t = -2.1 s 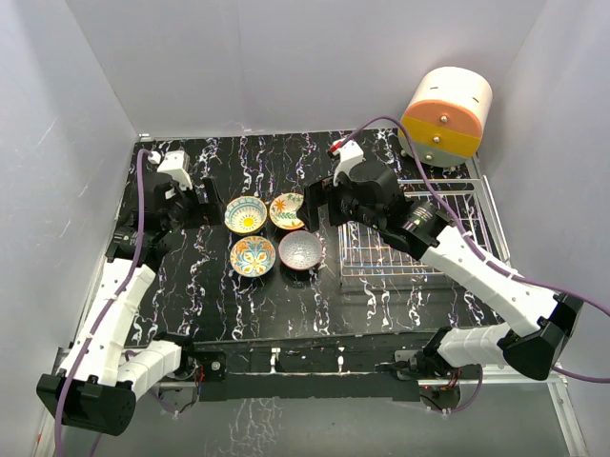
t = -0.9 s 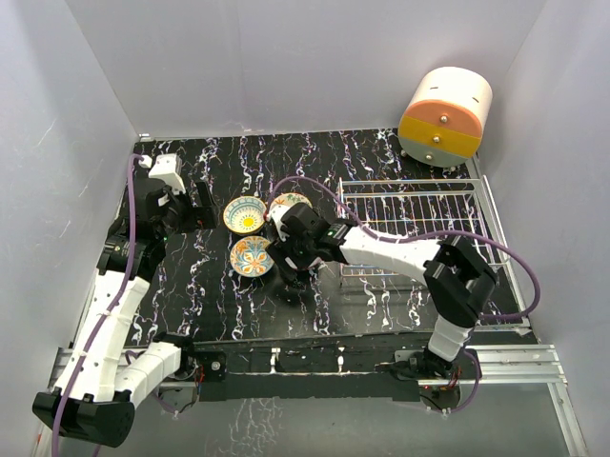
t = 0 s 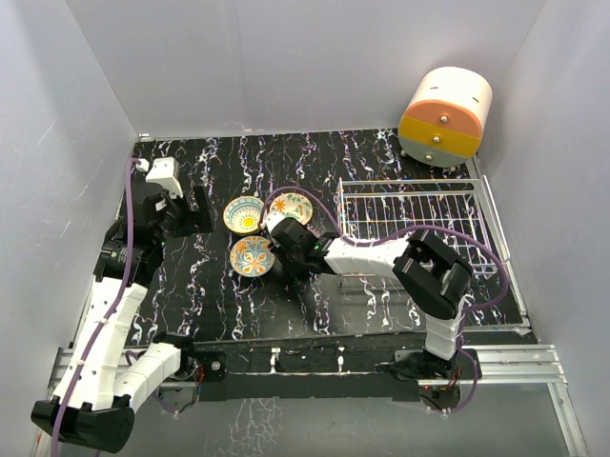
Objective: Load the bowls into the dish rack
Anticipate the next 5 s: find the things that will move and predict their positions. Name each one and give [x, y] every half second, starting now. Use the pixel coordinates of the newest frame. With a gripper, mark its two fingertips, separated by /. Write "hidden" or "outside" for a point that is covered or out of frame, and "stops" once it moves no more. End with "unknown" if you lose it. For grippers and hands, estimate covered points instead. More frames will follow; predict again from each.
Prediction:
grey patterned bowl: hidden hidden [330, 189] [358, 194] [376, 201] [371, 207] [369, 210] [369, 211] [373, 211] [376, 211] [379, 215]
robot's right gripper: [287, 263]/[293, 258] [283, 263]/[285, 261] [290, 216]/[292, 214] [362, 183]/[363, 183] [375, 189]/[375, 190] [372, 193]/[372, 195] [370, 194]/[370, 196] [370, 195]/[370, 198] [378, 193]/[379, 201] [382, 199]/[388, 213] [384, 206]/[397, 224]

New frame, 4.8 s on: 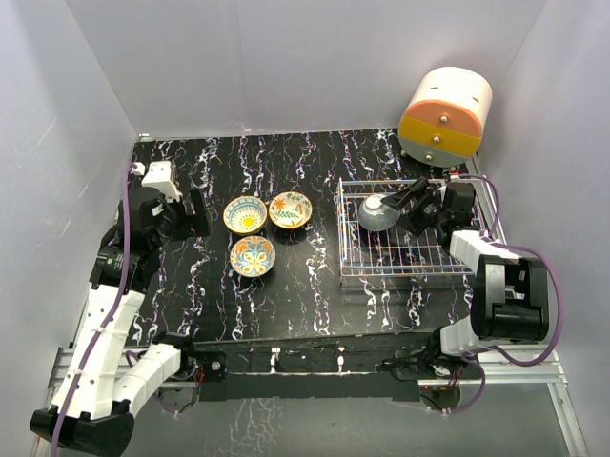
grey patterned bowl: [378, 213] [379, 217] [379, 217] [379, 217] [379, 217] [377, 216] [387, 214] [412, 210] [439, 214] [450, 212] [453, 214]
robot's left gripper: [170, 217]/[208, 214] [170, 217]/[207, 214] [173, 217]/[210, 214] [173, 220]/[210, 218] [174, 221]/[211, 219] [174, 221]/[211, 219] [174, 220]/[211, 219] [176, 220]/[213, 220] [179, 220]/[216, 220] [185, 218]/[220, 217] [183, 214]/[219, 213]
robot's right gripper: [383, 199]/[395, 217] [387, 205]/[406, 223] [366, 190]/[396, 197] [371, 200]/[403, 203] [369, 206]/[396, 208] [371, 207]/[392, 207] [376, 206]/[393, 206] [407, 198]/[425, 201] [438, 202]/[455, 208] [452, 199]/[468, 206] [456, 201]/[472, 209]

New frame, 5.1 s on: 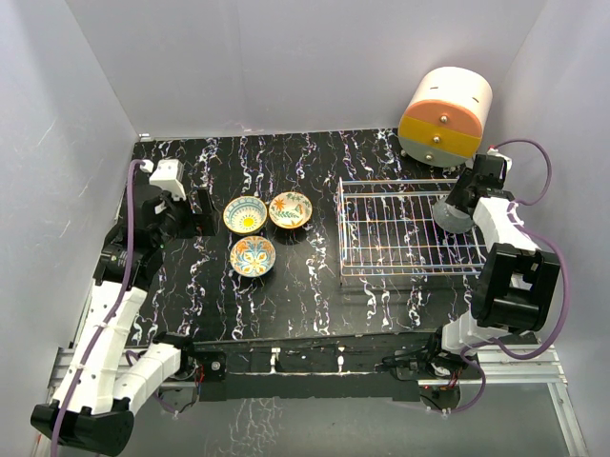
cream bowl with orange flower and green leaves: [290, 210] [290, 210] [290, 210] [290, 210] [290, 210] [290, 210] [290, 210] hidden [292, 202] [355, 187] [367, 215]
robot's left gripper: [182, 213]/[218, 213] [181, 216]/[217, 215] [180, 216]/[216, 215] [178, 219]/[214, 218] [172, 217]/[209, 214] [167, 220]/[205, 216] [166, 221]/[204, 218] stops
robot's right gripper: [455, 201]/[471, 209] [457, 200]/[473, 209] [451, 191]/[477, 206] [420, 171]/[453, 183] [284, 204]/[314, 193] [275, 237]/[300, 222] [277, 227]/[295, 214] [281, 218]/[283, 216] [276, 209]/[278, 207] [361, 185]/[363, 185] [366, 198]/[366, 199]

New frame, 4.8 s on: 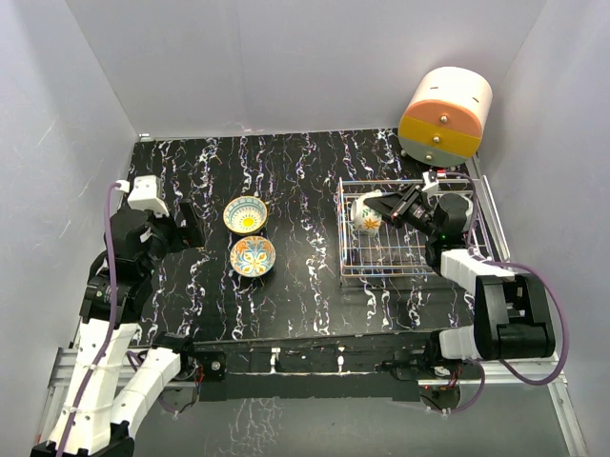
cream bowl with orange flower and green leaves: [368, 212] [365, 219] [370, 226] [370, 225] [369, 224] [370, 225] [370, 225] [371, 226] [388, 232] [408, 235] [413, 235]
robot's right gripper: [365, 199]/[366, 201] [364, 203]/[364, 205] [369, 206]/[370, 212] [379, 207]/[381, 216] [392, 200]/[400, 210] [390, 195]/[401, 203] [369, 197]/[381, 201] [369, 199]/[382, 203] [377, 207]/[392, 212] [385, 211]/[407, 217] [398, 206]/[425, 211]

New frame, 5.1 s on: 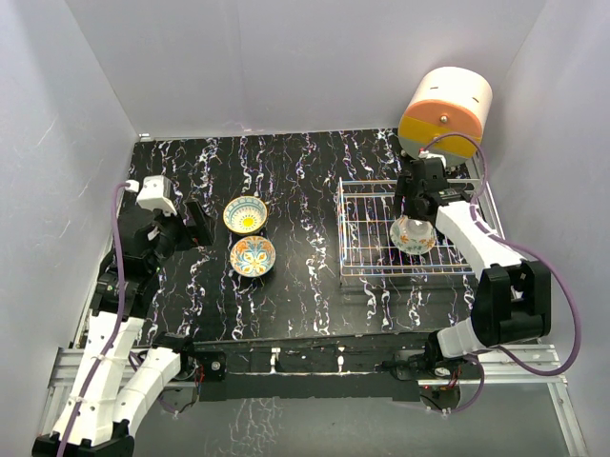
cream bowl with orange flower and green leaves: [413, 235] [417, 235] [430, 244] [446, 250] [447, 250] [447, 250] [448, 250] [457, 249] [462, 249] hidden [464, 249]
robot's left gripper: [178, 221]/[214, 218] [189, 227]/[223, 226] [197, 235]/[229, 235] [200, 238]/[233, 240] [203, 236]/[236, 238] [204, 231]/[238, 230] [203, 233]/[236, 231] [199, 236]/[233, 234] [198, 237]/[232, 234] [195, 236]/[229, 234] [151, 232]/[188, 221]
robot's right gripper: [399, 211]/[426, 215] [399, 219]/[426, 222] [414, 230]/[442, 232] [435, 231]/[464, 238] [441, 224]/[471, 236] [418, 222]/[446, 232] [401, 228]/[428, 236] [411, 232]/[439, 241] [416, 231]/[444, 240] [362, 212]/[393, 214] [264, 253]/[288, 235]

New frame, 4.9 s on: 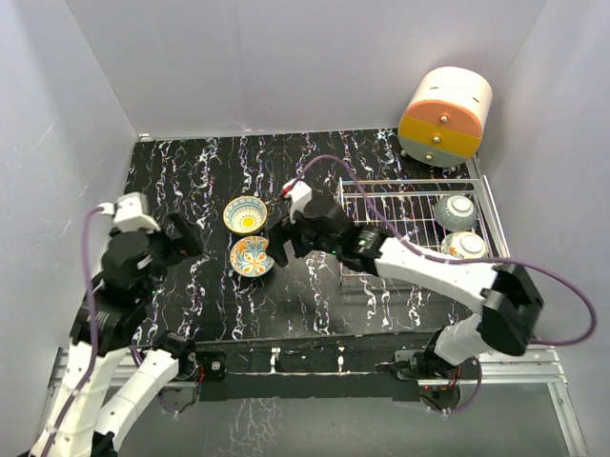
blue and orange patterned bowl: [253, 256] [253, 256] hidden [258, 251] hidden [345, 194] [374, 207] [369, 216] [366, 221] [370, 225] [374, 227]
robot's left gripper: [161, 235]/[198, 225] [116, 235]/[156, 219] [110, 242]/[150, 225] [111, 244]/[151, 227] [110, 245]/[151, 228] [113, 244]/[154, 227] [116, 242]/[157, 226] [123, 238]/[164, 223] stops
robot's right gripper: [267, 250]/[292, 231] [234, 267]/[255, 245] [239, 278]/[256, 257] [244, 267]/[247, 263] [249, 280]/[251, 278] [305, 200]/[307, 199] [369, 195]/[370, 196] [365, 201]/[365, 203] [364, 206]/[364, 208] [371, 206]/[373, 213] [385, 207]/[391, 217]

